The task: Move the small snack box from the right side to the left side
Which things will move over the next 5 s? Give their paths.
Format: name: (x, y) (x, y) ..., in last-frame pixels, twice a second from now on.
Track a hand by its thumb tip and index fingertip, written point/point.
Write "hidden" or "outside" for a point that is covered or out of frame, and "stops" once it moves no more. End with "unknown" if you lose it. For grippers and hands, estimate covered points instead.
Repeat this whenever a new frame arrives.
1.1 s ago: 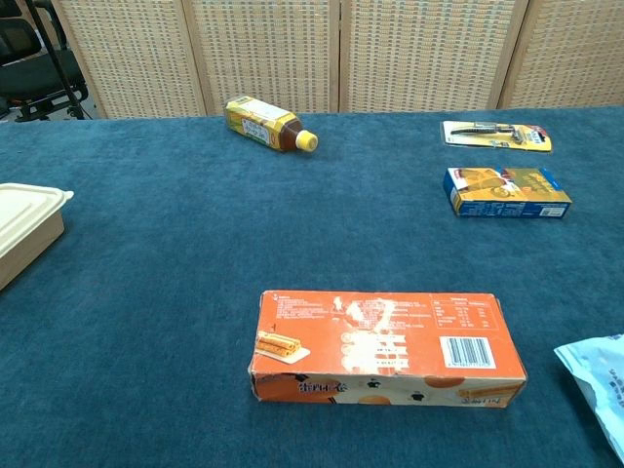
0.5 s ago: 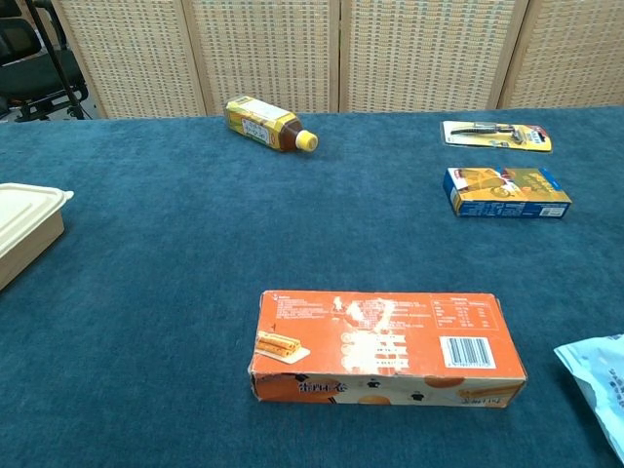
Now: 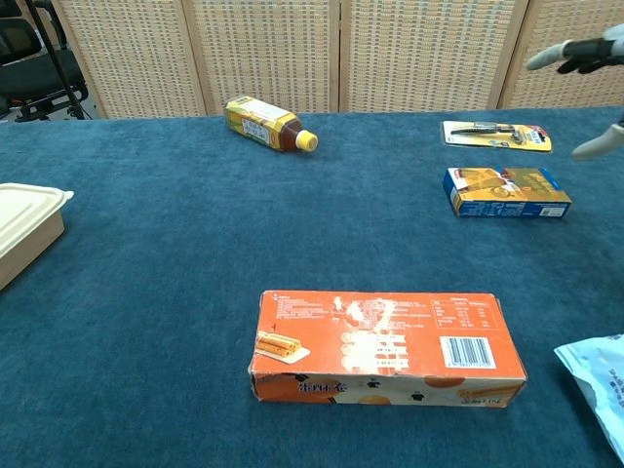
small blue and yellow snack box: (507, 192) (507, 192) (503, 192) (429, 191) (310, 189) (317, 207) (322, 211) (322, 211) (322, 211) (322, 211) (314, 197)
left robot hand: outside outside outside outside outside outside outside (118, 182)/(152, 58) (264, 216)/(289, 117) (314, 241)/(320, 154) (318, 226)/(312, 172)
right robot hand: (575, 154)/(528, 66) (526, 197)/(486, 130) (512, 213)/(481, 161) (436, 212)/(408, 162) (322, 215)/(289, 157) (318, 177)/(279, 85) (398, 108)/(366, 0) outside outside outside outside

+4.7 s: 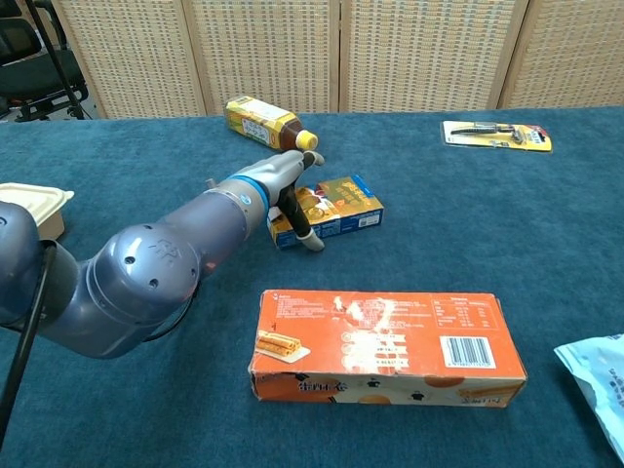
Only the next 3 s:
small blue and yellow snack box: (322, 211) (308, 188) (201, 128) (58, 107) (65, 121) (105, 164) (114, 174)
left robot hand: (322, 248)/(322, 162) (315, 212)/(306, 179) (206, 154)/(194, 118) (63, 127)/(48, 96) (82, 136)/(66, 110) (105, 131)/(76, 75) (54, 92)/(19, 13)

